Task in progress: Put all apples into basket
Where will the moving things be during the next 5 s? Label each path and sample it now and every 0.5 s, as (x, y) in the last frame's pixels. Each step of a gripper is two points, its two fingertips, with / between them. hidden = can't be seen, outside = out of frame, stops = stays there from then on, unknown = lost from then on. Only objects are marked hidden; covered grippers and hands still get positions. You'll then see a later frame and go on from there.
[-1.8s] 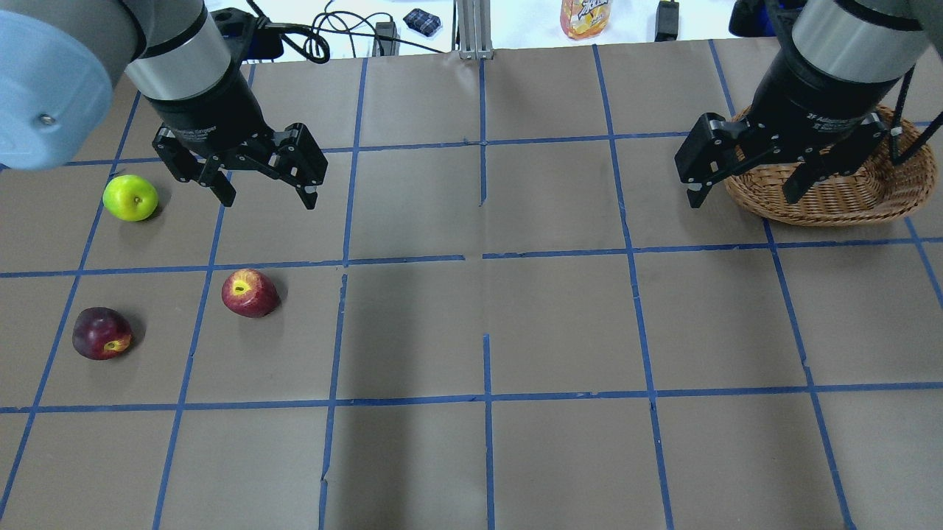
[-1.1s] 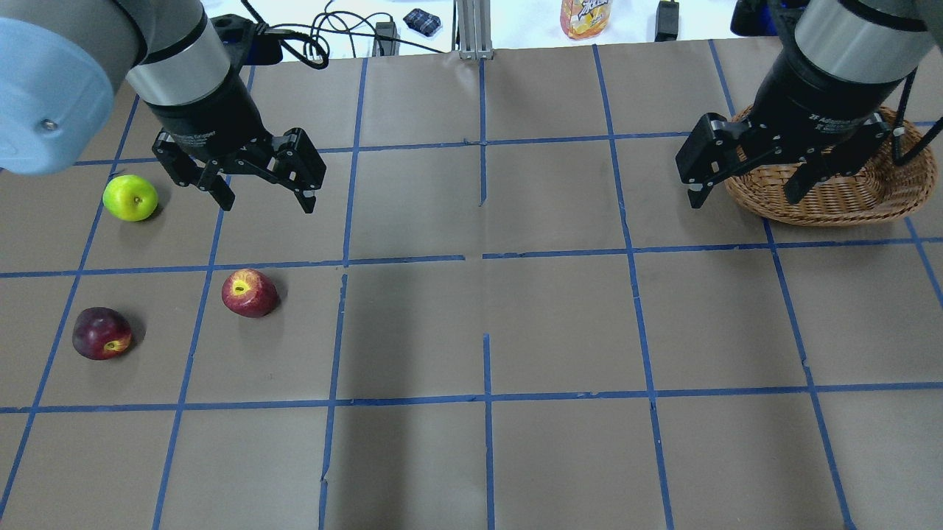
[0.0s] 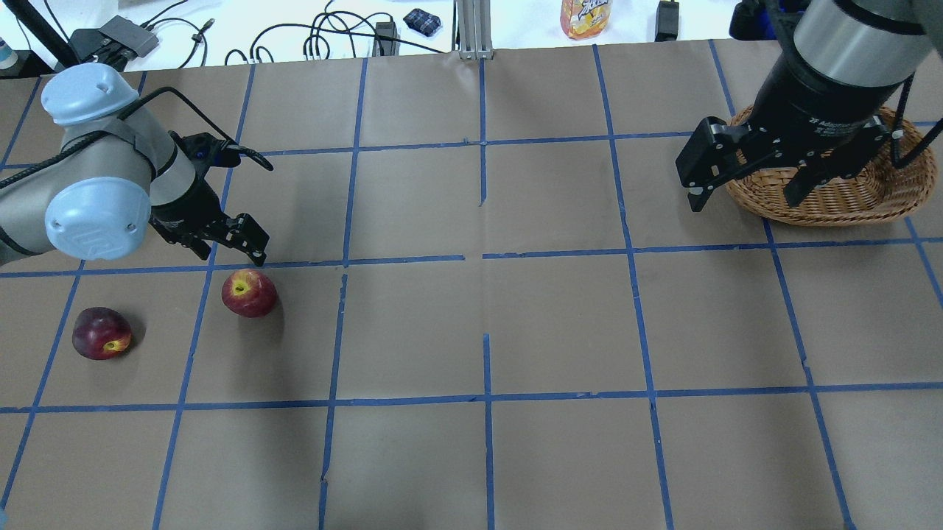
red apple: (249, 293) (251, 284) (253, 275) (303, 264) (398, 271) (488, 279) (514, 277) (537, 272) (526, 285) (521, 281) (517, 277)
robot's left gripper: (211, 255)/(262, 261) (223, 283)/(270, 286) (230, 286)/(272, 288) (284, 261)/(327, 265) (425, 267)/(472, 264) (464, 279)/(512, 275) (460, 259)/(515, 254) (365, 208)/(423, 208) (203, 222)/(256, 226) (102, 277)/(145, 280) (59, 295)/(111, 289)
robot's right gripper: (695, 204)/(783, 200) (695, 204)/(783, 201) (695, 204)/(783, 200) (695, 203)/(782, 200) (695, 203)/(783, 200) (708, 218)/(795, 214) (710, 234)/(795, 230) (690, 220)/(771, 223) (644, 195)/(714, 207) (563, 196)/(623, 211) (514, 216)/(567, 237)

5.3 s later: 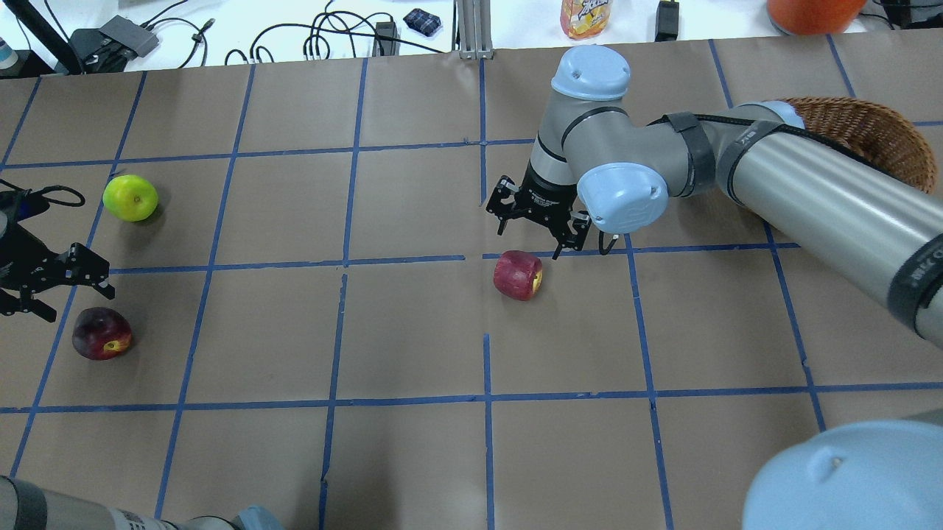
red apple: (517, 277) (518, 281) (520, 282) (538, 260) (600, 223) (698, 192) (796, 161) (826, 157) (828, 165) (828, 166) hidden
dark purple-red apple: (102, 333) (101, 334) (96, 338) (96, 322) (157, 295) (291, 276) (426, 257) (479, 249) (498, 245) stops
robot's left gripper: (58, 315)/(112, 295) (60, 337)/(114, 312) (68, 343)/(119, 320) (62, 335)/(108, 320) (138, 265)/(185, 262) (324, 240)/(366, 239) (429, 245)/(471, 242) (467, 247)/(515, 244) (429, 231)/(481, 229) (266, 210)/(317, 212) (132, 177)/(180, 189)
robot's right gripper: (504, 232)/(554, 254) (492, 251)/(541, 273) (495, 274)/(542, 295) (509, 269)/(544, 285) (594, 193)/(633, 209) (732, 141)/(778, 148) (791, 151)/(834, 154) (809, 170)/(850, 172) (803, 164)/(861, 167) (736, 130)/(799, 139) (562, 156)/(622, 166)

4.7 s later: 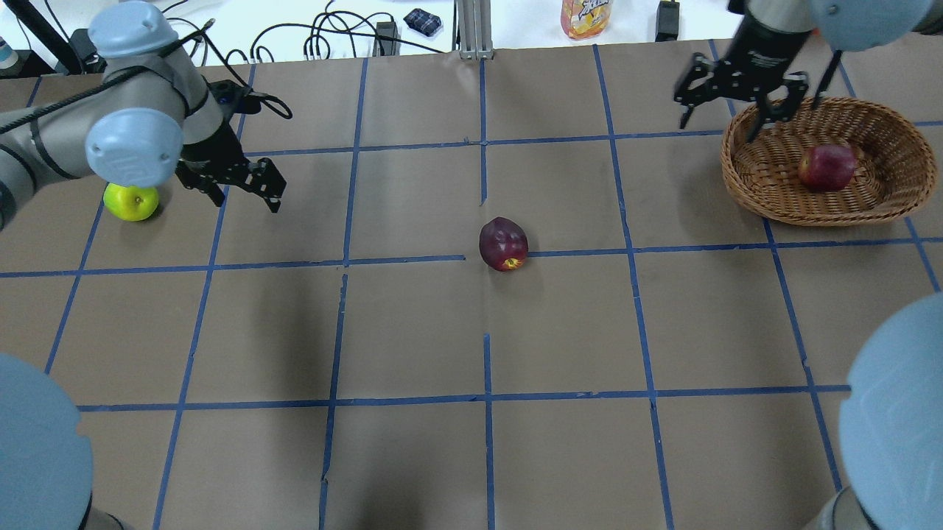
dark purple-red apple: (502, 244) (502, 244) (502, 244) (502, 244) (502, 244) (505, 242) (560, 194) (783, 148) (846, 159) (889, 177) (892, 184)
green apple: (131, 197) (131, 197) (131, 197) (131, 197) (132, 198) (131, 191) (170, 178) (296, 178) (382, 203) (463, 230) (486, 238)
robot's left gripper: (222, 201)/(273, 207) (103, 177)/(149, 191) (73, 180)/(111, 193) (103, 185)/(136, 196) (114, 188)/(145, 198) (121, 186)/(146, 193) (158, 173)/(186, 177) (272, 176)/(309, 175) (424, 190)/(466, 185) (467, 230)/(507, 224) (459, 227)/(510, 220)
robot's right gripper: (677, 127)/(739, 140) (535, 170)/(594, 177) (488, 204)/(541, 206) (483, 225)/(534, 225) (477, 241)/(527, 241) (480, 255)/(527, 254) (532, 204)/(580, 206) (749, 145)/(805, 151) (873, 167)/(930, 172) (877, 184)/(931, 192) (869, 178)/(927, 189)

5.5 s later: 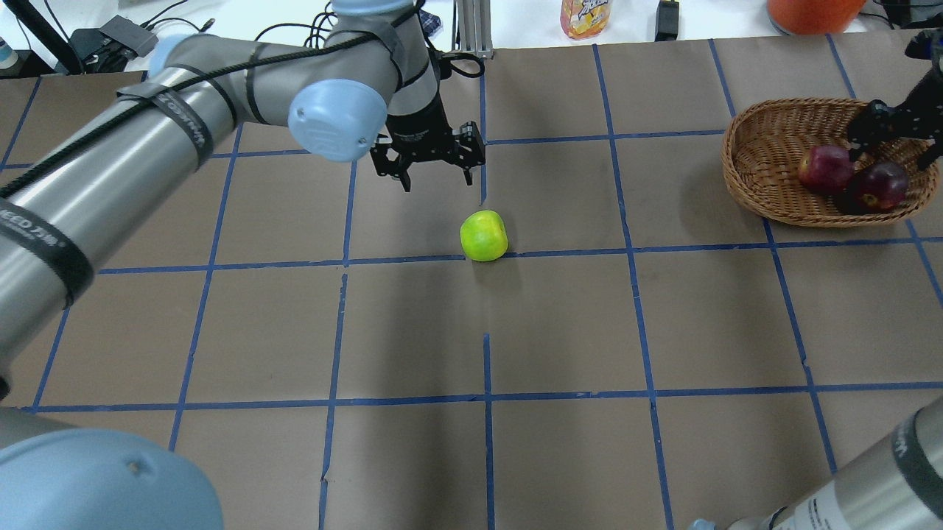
green apple: (485, 237) (485, 237) (485, 237) (485, 237) (483, 237) (475, 237) (470, 235) (500, 202) (607, 151) (766, 135) (803, 155)
robot's left gripper: (413, 189)/(469, 183) (311, 163)/(374, 166) (228, 152)/(300, 159) (220, 164)/(293, 172) stops
robot's right gripper: (854, 158)/(917, 167) (693, 134)/(754, 148) (540, 169)/(592, 193) (471, 204)/(517, 231) (461, 216)/(505, 242) (445, 227)/(489, 251) (446, 230)/(489, 252) (467, 204)/(503, 220) (588, 136)/(632, 150) (747, 136)/(796, 142) (778, 154)/(825, 160)

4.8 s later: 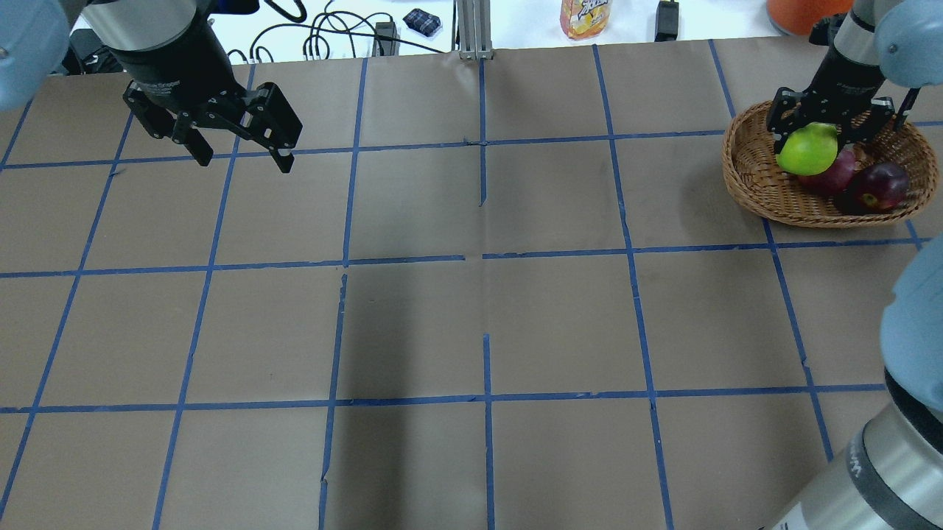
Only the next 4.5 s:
green apple: (807, 150) (796, 161) (784, 173) (782, 176) (779, 179) stops
robot's right gripper: (778, 150)/(827, 156) (774, 156)/(823, 162) (770, 141)/(833, 148) (741, 127)/(814, 131) (672, 146)/(753, 151) (657, 211)/(740, 218) (699, 207)/(784, 213) (691, 199)/(776, 206) (671, 202)/(758, 208) (680, 197)/(767, 200)

